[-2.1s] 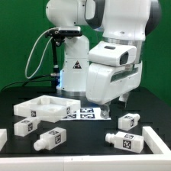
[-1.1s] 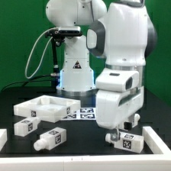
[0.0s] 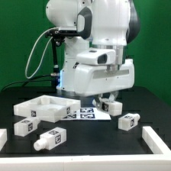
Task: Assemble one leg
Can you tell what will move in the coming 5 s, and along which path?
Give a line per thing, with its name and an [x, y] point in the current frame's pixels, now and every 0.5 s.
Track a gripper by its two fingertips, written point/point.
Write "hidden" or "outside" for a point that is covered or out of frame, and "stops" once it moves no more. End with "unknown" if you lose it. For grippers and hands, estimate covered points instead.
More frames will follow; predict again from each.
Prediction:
white table leg with markers: [108, 106] [109, 103] [99, 112] [97, 117] stops
white table leg with markers: [129, 122] [129, 122] [129, 122] [129, 122] [129, 122] [129, 122] [129, 122] [129, 122] [130, 120] [134, 114] [133, 115]
gripper: [106, 118]/[112, 116] [102, 105]/[110, 103] [94, 113]/[103, 111] [88, 118]/[102, 116] [89, 101]/[110, 99] [109, 104]/[131, 103] [116, 111]/[139, 112] [119, 120]/[141, 121] [125, 121]/[136, 121] [130, 114]/[139, 114] [129, 115]/[138, 115]

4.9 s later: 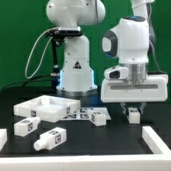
white square tabletop: [47, 108] [47, 108] [47, 108] [47, 108] [47, 108] [47, 108] [47, 108] [53, 108] [67, 105] [81, 103] [92, 107]
gripper: [129, 115]/[138, 115] [107, 100]/[127, 98] [85, 97]/[106, 95] [79, 98]/[99, 95] [46, 99]/[66, 95] [34, 105]/[51, 100] [21, 117]/[37, 111] [26, 117]/[39, 112] [31, 112]/[32, 112] [43, 96]/[45, 96] [71, 110]/[73, 110]

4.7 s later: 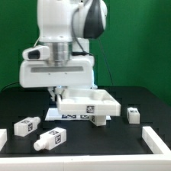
white square tabletop: [87, 102] [96, 110] [106, 118] [110, 126] [114, 135] [118, 143] stops
gripper: [55, 100]/[57, 100] [70, 110]/[72, 110] [72, 116]/[74, 116] [75, 123]/[77, 123] [78, 135]/[80, 135] [81, 146]/[84, 146] [80, 146]/[84, 146] [73, 117]/[96, 116] [76, 113]/[102, 111] [88, 109]/[112, 111] [100, 110]/[122, 106]

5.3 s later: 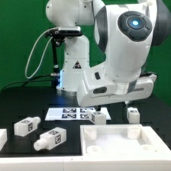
white table leg with markers: [97, 117] [97, 117] [97, 117] [97, 117] [97, 117] [99, 113] [103, 101] [110, 100] [118, 99] [139, 100] [147, 103]
gripper: [100, 110]/[122, 107] [93, 111]/[113, 109] [91, 111]/[111, 109] [92, 110]/[112, 109] [87, 118]/[107, 117] [92, 118]/[102, 118] [99, 103]/[109, 102] [101, 103]/[112, 103] [112, 95]/[124, 94] [125, 94]/[137, 93] [141, 92]/[154, 90]

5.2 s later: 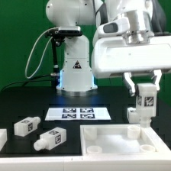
white table leg with markers: [146, 104] [151, 115] [150, 123] [150, 127] [148, 130] [148, 133] [149, 133] [148, 133] stops
gripper: [139, 95]/[152, 94] [143, 105]/[156, 104] [143, 113]/[155, 112] [143, 116]/[155, 115] [141, 119]/[154, 118] [141, 123]/[154, 122] [136, 125]/[159, 123] [138, 126]/[167, 122] [128, 130]/[156, 126] [136, 128]/[151, 127] [141, 127]/[155, 129]

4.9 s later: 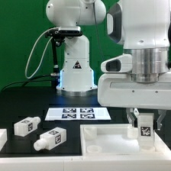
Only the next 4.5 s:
white table leg with markers: [146, 133] [149, 134] [150, 134] [150, 134] [149, 134] [149, 134] stops
gripper: [140, 128]/[154, 129] [147, 128]/[156, 131] [142, 127]/[161, 131] [137, 127]/[169, 127] [135, 129]/[164, 125] [143, 127]/[156, 127] [141, 127]/[154, 129] [141, 127]/[149, 131] [140, 126]/[169, 130] [138, 128]/[169, 127]

